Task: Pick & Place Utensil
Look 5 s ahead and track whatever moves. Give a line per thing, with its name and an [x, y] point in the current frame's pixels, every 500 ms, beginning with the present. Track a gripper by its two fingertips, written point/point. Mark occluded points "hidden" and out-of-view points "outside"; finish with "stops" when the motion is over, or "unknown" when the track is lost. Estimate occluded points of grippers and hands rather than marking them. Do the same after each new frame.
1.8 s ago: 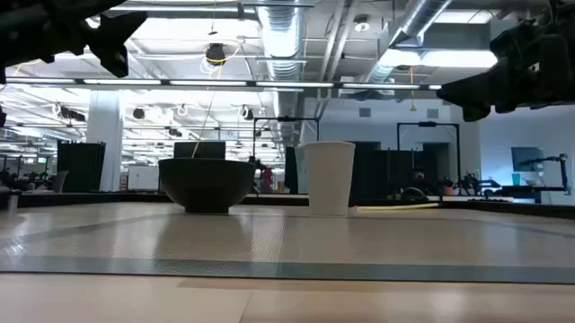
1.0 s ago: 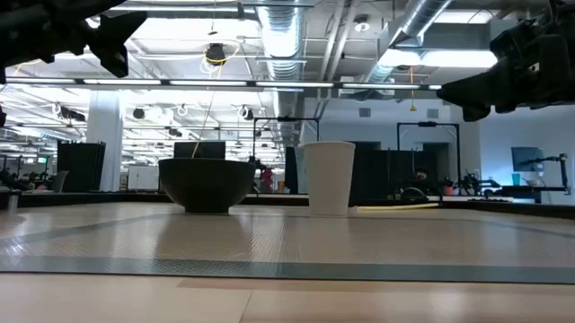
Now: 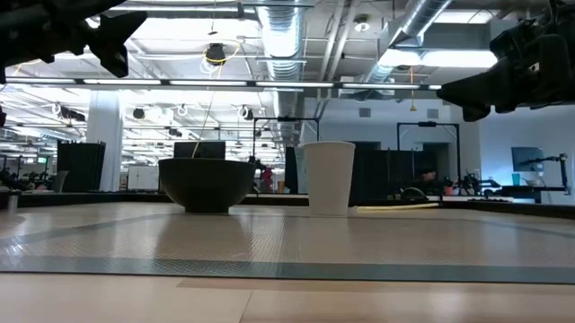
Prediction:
robot's left gripper: [145, 14]/outside [145, 14]/outside [145, 14]/outside [145, 14]/outside [145, 14]/outside [145, 14]/outside [147, 17]/outside [147, 14]/outside [191, 41]/[188, 30] [209, 154]/[206, 154] [208, 161]/[207, 161]
robot's right gripper: [440, 90]/[436, 93] [440, 90]/[436, 93] [440, 90]/[436, 93] [440, 90]/[436, 93] [440, 90]/[436, 93] [440, 90]/[436, 93] [440, 90]/[436, 93] [440, 85]/[436, 88] [447, 36]/[442, 42] stops

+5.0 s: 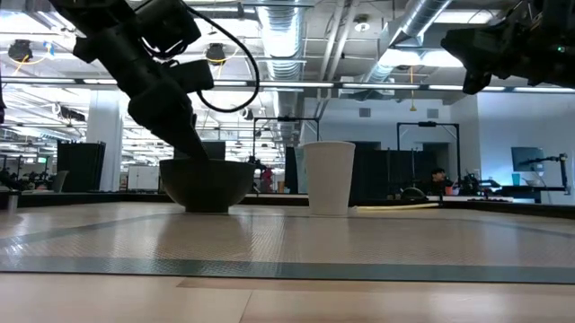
dark bowl: [208, 185] [208, 185] [238, 122] [287, 112] [312, 144] [326, 173] stops
robot's left gripper: [208, 161]/[207, 161] [208, 163]/[207, 163] [229, 84]/[229, 84] [245, 65]/[244, 64] [268, 98]/[262, 96] outside outside outside [241, 13]/[239, 7] [233, 73]/[235, 71] [238, 67]/[242, 65]
robot's right gripper: [445, 36]/[440, 42] [445, 36]/[440, 42] [446, 33]/[436, 49] [444, 35]/[436, 50] [451, 18]/[442, 33] [455, 11]/[444, 28] outside/[452, 11] outside [384, 31]/[386, 53] [534, 113]/[568, 139] outside

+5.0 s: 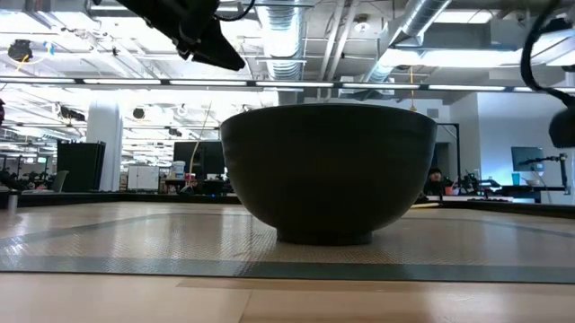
fork with orange handle: hidden hidden [568, 224] [556, 216] [510, 131] [459, 45] [430, 39] [422, 56] [439, 79] [456, 103] [454, 110]
robot's left gripper: [238, 67]/[242, 65] [239, 66]/[243, 64] [237, 70]/[241, 68] [234, 57]/[225, 45] [207, 51]/[187, 34] [264, 105]/[261, 103] [273, 134]/[273, 134] stops
robot's right gripper: outside outside outside [566, 227]/[567, 227] [485, 133]/[485, 133] [439, 45]/[439, 45] [441, 40]/[441, 40] [450, 54]/[450, 55] [451, 88]/[454, 92] [403, 97]/[408, 105] [375, 108]/[382, 119]

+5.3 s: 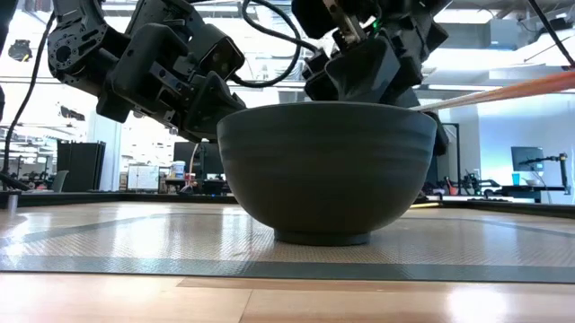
fork with orange handle: [454, 102] [433, 92] stops
spoon with green handle: hidden hidden hidden hidden hidden hidden hidden hidden hidden [13, 179] [83, 144]
robot's left gripper: [276, 134]/[276, 133] [276, 134]/[276, 133] [277, 130]/[277, 130] [261, 60]/[261, 60] [194, 80]/[194, 70] [92, 147]/[96, 134] outside outside outside outside [73, 119]/[74, 118]
robot's right gripper: [347, 133]/[350, 137] [353, 152]/[355, 154] [306, 81]/[306, 81] [350, 80]/[350, 80] [331, 53]/[331, 53] [326, 62]/[326, 62] [320, 55]/[320, 55] [315, 42]/[315, 42] stops

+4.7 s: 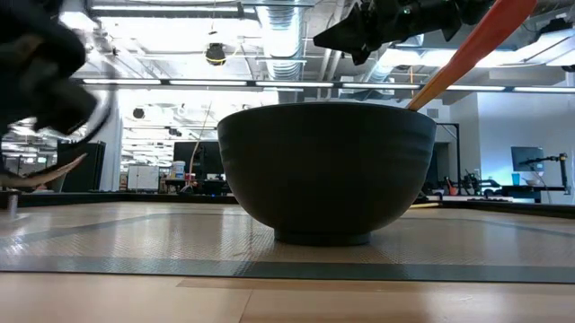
dark bowl: [326, 171] [326, 171] [326, 171] [326, 171] [326, 171] [306, 158] [320, 155] [342, 174] [349, 175] stops
fork with orange handle: [429, 93] [429, 93] [429, 93] [429, 93] [429, 93] [385, 79] [346, 76] [346, 92] [362, 93] stops
spoon with green handle: [13, 179] [129, 120] [245, 61] [295, 38] [280, 49] [220, 88] [252, 88] [268, 97] [327, 121] stops
robot's left gripper: outside [133, 46]/[135, 43] [243, 45]/[245, 43] [288, 25]/[291, 22] [278, 44]/[281, 41] [217, 95]/[221, 92] [253, 98]/[256, 95] [256, 82]/[264, 78] [273, 93]/[278, 89] [299, 23]/[301, 17] outside
robot's right gripper: [315, 40]/[315, 40] [315, 40]/[315, 40] [339, 38]/[339, 38] [399, 29]/[399, 29] [381, 79]/[381, 79] [377, 123]/[377, 123] [377, 125]/[377, 125] [384, 123]/[384, 123] [381, 124]/[381, 124] [370, 96]/[370, 96] [338, 47]/[338, 47]

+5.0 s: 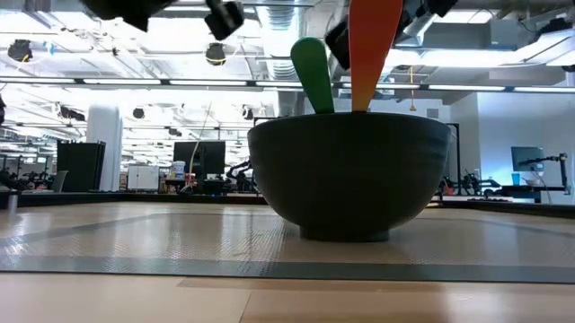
white cup: hidden hidden hidden hidden hidden [422, 156] [438, 171] stops
robot's left gripper: outside [227, 52]/[225, 49] [229, 56]/[228, 53] [231, 39]/[230, 35] stops
robot's right gripper: [338, 47]/[338, 47] [308, 94]/[308, 94] [325, 111]/[325, 114] [326, 159]/[328, 160] [346, 145]/[346, 145] [411, 139]/[411, 139] [420, 142]/[421, 143] [420, 92]/[420, 98] [414, 114]/[413, 113] [367, 153]/[366, 154] [373, 204]/[372, 203]

